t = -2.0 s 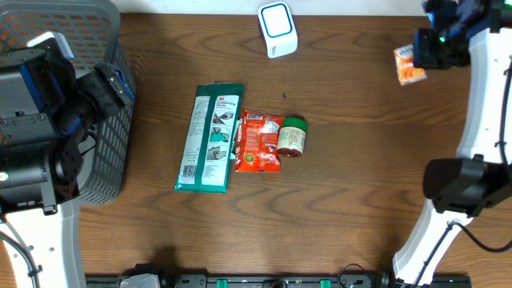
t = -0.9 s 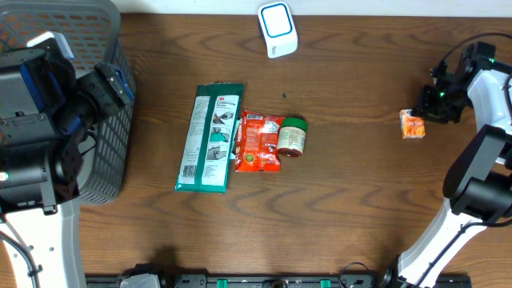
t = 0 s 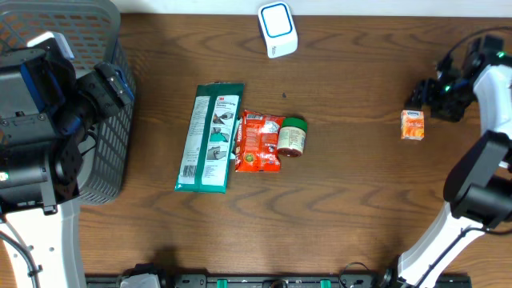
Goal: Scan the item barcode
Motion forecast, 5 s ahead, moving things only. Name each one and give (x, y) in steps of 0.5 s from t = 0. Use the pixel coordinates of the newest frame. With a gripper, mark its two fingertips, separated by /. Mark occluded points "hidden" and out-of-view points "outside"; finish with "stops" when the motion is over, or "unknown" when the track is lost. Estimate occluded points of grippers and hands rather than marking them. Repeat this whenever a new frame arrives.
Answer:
jar with green lid: (292, 137) (292, 137) (292, 137) (292, 137) (292, 137) (290, 138) (290, 138) (304, 142) (318, 143) (327, 138) (330, 127)
robot's right gripper: (406, 105)/(429, 115) (331, 84)/(363, 93) (274, 113)/(309, 118) (278, 122)/(311, 129) (279, 128)/(308, 134) (278, 130)/(300, 136) (278, 131)/(303, 136) (292, 133)/(310, 136) (312, 129)/(332, 133) (317, 131)/(335, 134) (325, 121)/(346, 122)

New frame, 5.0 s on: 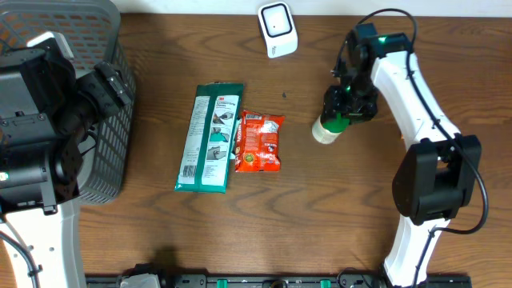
jar with green lid: (330, 127) (329, 132) (334, 134) (334, 134) (329, 135) (324, 137) stops
robot's right gripper: (325, 121)/(346, 122) (321, 127)/(344, 127) (320, 130)/(349, 129) (320, 127)/(354, 114) (323, 141)/(346, 130) (305, 138)/(335, 137) (302, 138)/(332, 131) (308, 139)/(333, 131) (311, 139)/(334, 132) (310, 143)/(334, 139) (304, 138)/(333, 137)

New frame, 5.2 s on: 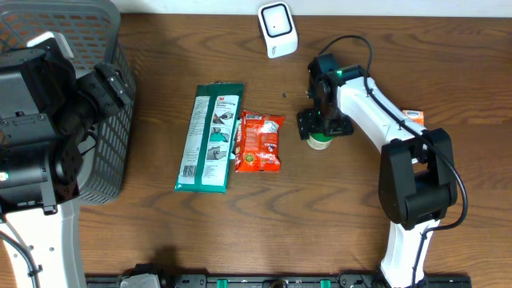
jar with green lid: (321, 134) (320, 134) (320, 134) (323, 116) (326, 87) hidden hidden hidden hidden hidden (332, 29)
robot's right gripper: (303, 137)/(332, 135) (306, 136)/(331, 131) (309, 138)/(330, 133) (308, 129)/(330, 125) (315, 66)/(342, 60) (296, 16)/(322, 13) outside outside outside outside (344, 37)/(366, 42)

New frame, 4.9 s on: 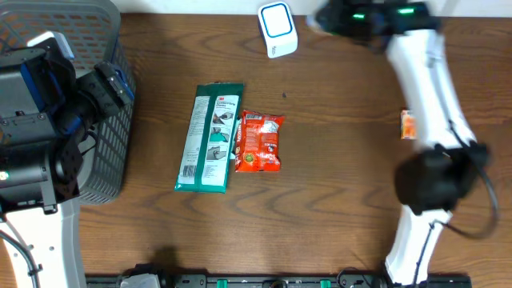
small orange box: (412, 125) (419, 127) (427, 129) (433, 130) (436, 130) (437, 130) (437, 130) (437, 130) hidden (437, 130) (437, 130)
jar with green lid: (325, 22) (358, 61) (392, 100) (414, 122) (416, 120) (417, 120) (416, 120) (416, 120) hidden (416, 120) (416, 120)
robot's right gripper: (321, 20)/(342, 26) (367, 93)/(390, 96) (385, 117)/(407, 122) (405, 122)/(427, 128) (403, 117)/(424, 122) (406, 118)/(428, 123) (399, 120)/(431, 127) (401, 83)/(430, 90) (292, 91)/(325, 90) (254, 128)/(273, 125) (255, 135)/(275, 131)

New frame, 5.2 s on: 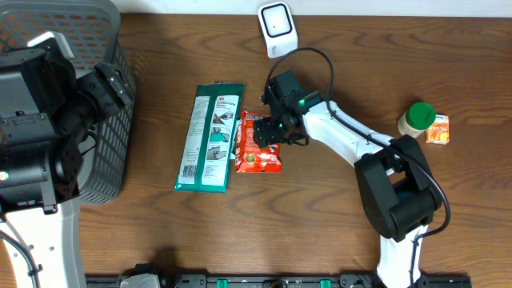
green 3M package: (210, 138) (210, 138) (210, 138) (210, 138) (210, 138) (210, 138) (210, 138) (200, 138) (192, 138) stops
robot's right gripper: (255, 140)/(281, 134) (259, 124)/(265, 122) (264, 152)/(266, 151) (303, 150)/(304, 149) (262, 119)/(281, 115) (224, 134)/(243, 132) (220, 138)/(234, 138) (217, 145)/(228, 145) (219, 148)/(220, 148) (222, 133)/(233, 133) (239, 140)/(248, 140)

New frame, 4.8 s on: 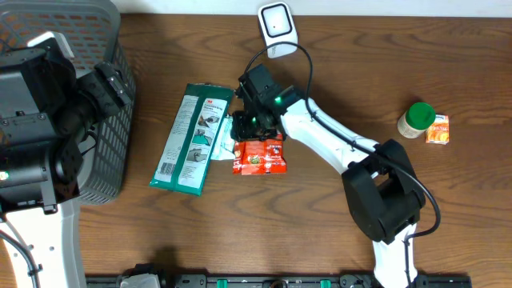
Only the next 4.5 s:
green 3M package: (191, 138) (190, 138) (189, 138) (189, 138) (189, 138) (185, 138) (180, 138) stops
pale mint packet: (226, 138) (225, 138) (225, 138) (225, 138) (225, 138) (221, 137) (216, 137) stops
robot's right gripper: (232, 136)/(242, 136) (238, 135)/(247, 134) (238, 134)/(245, 133) (241, 137)/(249, 136) (229, 144)/(238, 142) (211, 140)/(222, 137) (226, 143)/(240, 140) (230, 144)/(244, 140) (232, 148)/(243, 145) (240, 138)/(240, 138)

